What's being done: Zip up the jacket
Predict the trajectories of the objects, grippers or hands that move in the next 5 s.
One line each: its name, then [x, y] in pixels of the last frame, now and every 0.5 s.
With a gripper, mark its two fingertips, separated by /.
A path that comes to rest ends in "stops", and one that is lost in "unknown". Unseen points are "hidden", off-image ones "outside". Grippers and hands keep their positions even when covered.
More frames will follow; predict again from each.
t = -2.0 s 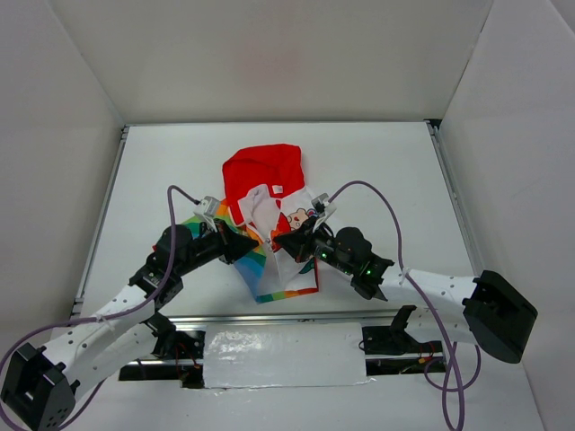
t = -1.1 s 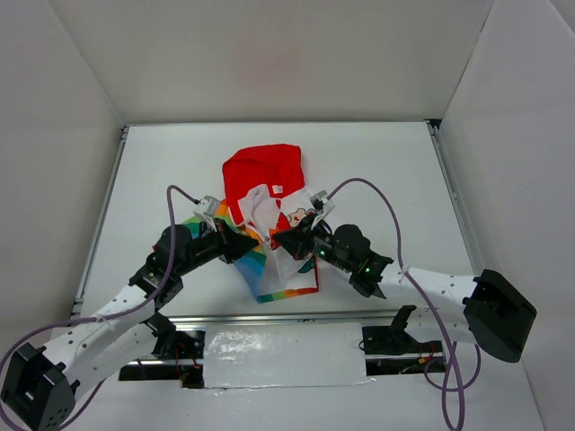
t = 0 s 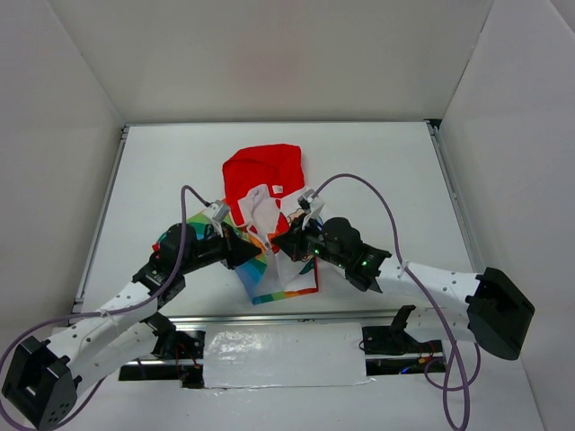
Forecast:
robot's left gripper: [260, 249]/[260, 249] [262, 254]/[262, 254] [263, 270]/[263, 270] [261, 282]/[261, 282] [259, 288]/[259, 288] [258, 290]/[258, 290] stops
robot's right gripper: [272, 239]/[272, 239] [272, 244]/[272, 244] [273, 258]/[273, 258] [274, 271]/[274, 271] [272, 278]/[272, 278] [267, 277]/[275, 276] [265, 290]/[278, 286] [266, 296]/[277, 292] [263, 294]/[274, 291] stops

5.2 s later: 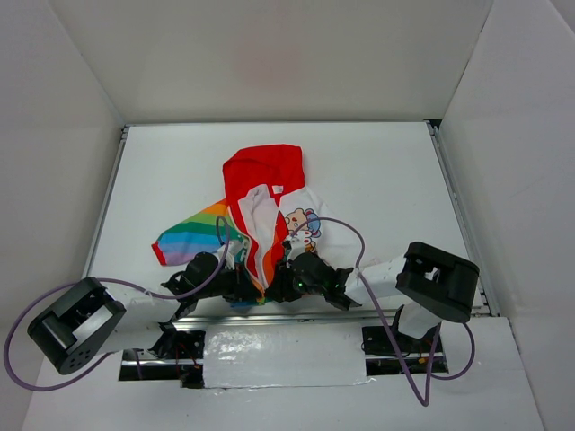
robot's left gripper: [261, 292]/[261, 292] [260, 293]/[260, 293] [262, 291]/[262, 291] [263, 291]/[263, 291] [263, 292]/[263, 292] [263, 292]/[263, 292] [264, 292]/[264, 292] [265, 292]/[265, 292] [267, 290]/[267, 290] [269, 288]/[269, 288] [273, 288]/[273, 288]
robot's right gripper: [265, 294]/[271, 292] [266, 295]/[269, 294] [264, 297]/[270, 295] [265, 300]/[270, 299] [268, 301]/[268, 301] [266, 301]/[269, 301] [267, 301]/[269, 301] [268, 300]/[268, 300] [270, 287]/[270, 287] [269, 282]/[269, 282] [271, 271]/[271, 271]

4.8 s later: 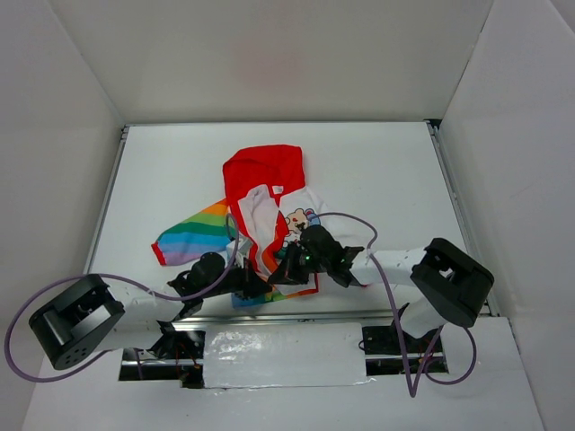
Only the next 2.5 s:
rainbow jacket with red hood: [264, 230] [265, 230] [268, 233] [268, 220] [269, 206] [270, 193]
robot's left gripper: [271, 287]/[271, 287] [275, 284]/[275, 284] [277, 292]/[277, 292] [273, 284]/[273, 284] [276, 246]/[276, 246] [245, 263]/[269, 260]
robot's right gripper: [269, 279]/[269, 279] [272, 267]/[272, 267] [271, 215]/[271, 215] [267, 165]/[267, 165] [263, 128]/[263, 128] [260, 107]/[277, 118]

